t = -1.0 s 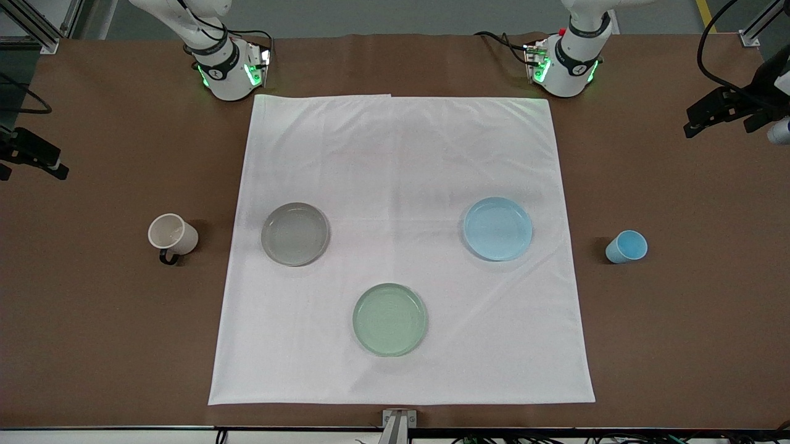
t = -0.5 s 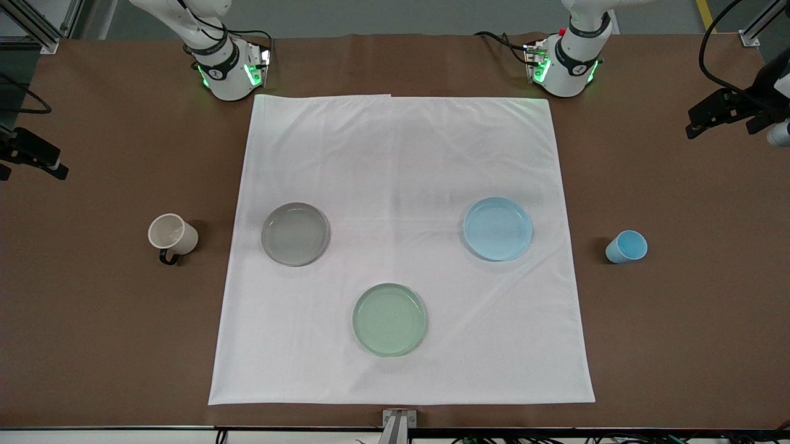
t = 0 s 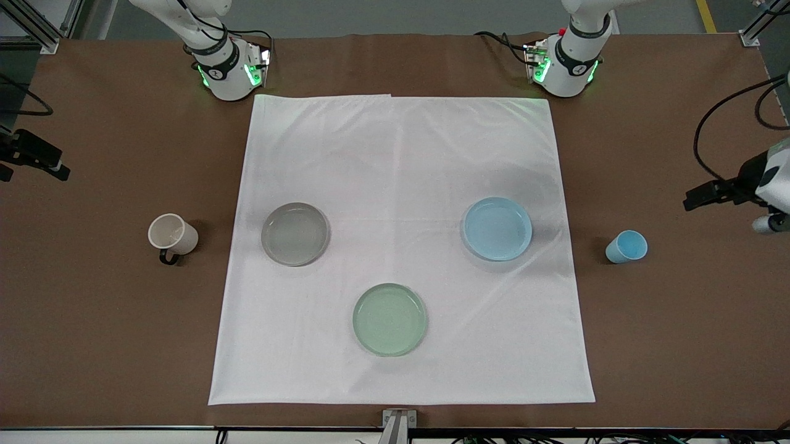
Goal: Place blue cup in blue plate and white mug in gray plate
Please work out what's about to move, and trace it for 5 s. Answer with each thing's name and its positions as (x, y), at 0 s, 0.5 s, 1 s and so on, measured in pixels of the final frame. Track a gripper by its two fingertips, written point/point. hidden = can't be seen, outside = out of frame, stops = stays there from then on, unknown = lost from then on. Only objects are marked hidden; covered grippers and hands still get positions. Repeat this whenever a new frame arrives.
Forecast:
blue cup: (626, 247) (626, 247) (617, 248) (609, 250) (574, 241) (523, 237) (493, 238) (492, 245) stops
robot's left gripper: (689, 205)/(734, 199) (638, 242)/(672, 237) (631, 246)/(649, 243) (637, 249)/(638, 249) (585, 240)/(586, 240) (525, 229)/(526, 229) (503, 237)/(504, 237) (503, 241)/(506, 240) (499, 244)/(515, 237) (540, 256)/(575, 239) (633, 249)/(678, 236)
robot's right gripper: (13, 177)/(66, 176) (41, 192)/(89, 190) (103, 237)/(143, 236) (139, 257)/(173, 257) (145, 261)/(178, 261) (149, 260)/(178, 260) (157, 256)/(174, 257) stops

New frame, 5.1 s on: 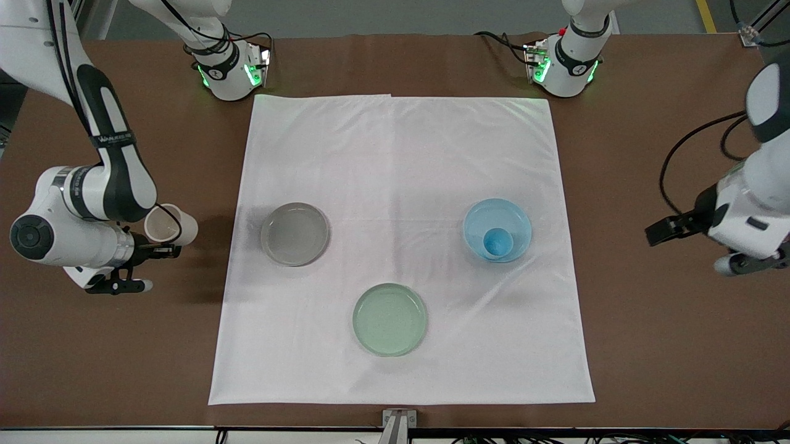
white mug with black handle: (170, 228) (253, 214) (282, 222) stops
robot's left gripper: (651, 241)/(699, 229) (686, 183)/(740, 178) (684, 161)/(738, 155) (681, 159)/(735, 154) (678, 162)/(732, 157) (680, 164)/(734, 159) (682, 164)/(737, 159) (685, 163)/(740, 158) (677, 168)/(731, 163) (671, 171)/(725, 166) (648, 164)/(700, 162)
robot's right gripper: (165, 255)/(172, 255) (257, 240)/(264, 240) (277, 249)/(284, 250) (280, 251)/(287, 251) (270, 247)/(292, 248) (180, 190)/(220, 194) (86, 163)/(128, 164) (28, 162)/(78, 164) (14, 160)/(66, 162) stops

